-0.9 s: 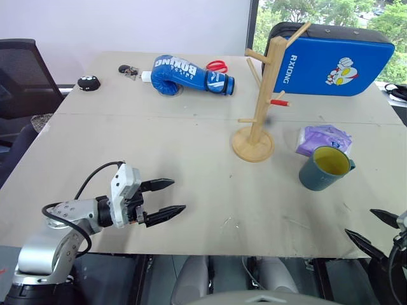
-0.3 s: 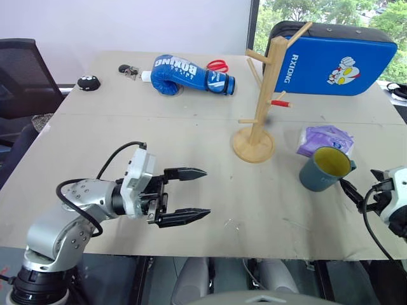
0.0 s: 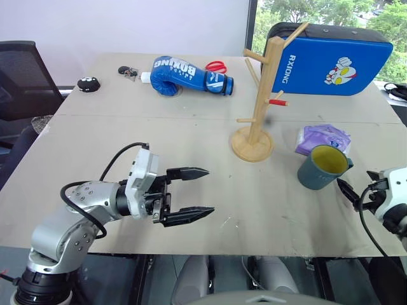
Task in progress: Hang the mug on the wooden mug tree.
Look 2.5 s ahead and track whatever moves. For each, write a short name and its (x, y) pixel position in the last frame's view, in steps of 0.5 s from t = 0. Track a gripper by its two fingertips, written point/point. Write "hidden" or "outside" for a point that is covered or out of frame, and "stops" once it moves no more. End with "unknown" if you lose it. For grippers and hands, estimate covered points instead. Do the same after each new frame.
teal mug with yellow interior: (325, 168) (322, 166) (316, 165) (286, 125) (268, 126) (264, 130)
left gripper: (209, 172)/(214, 209) (209, 172)/(216, 208) (200, 157)/(210, 192) (184, 156)/(195, 187) (179, 150)/(194, 179) (179, 147)/(195, 175)
right gripper: (337, 179)/(366, 172) (333, 169)/(344, 156) (331, 162)/(337, 149) (301, 115)/(305, 102) (282, 114)/(296, 93) (281, 124)/(301, 97)

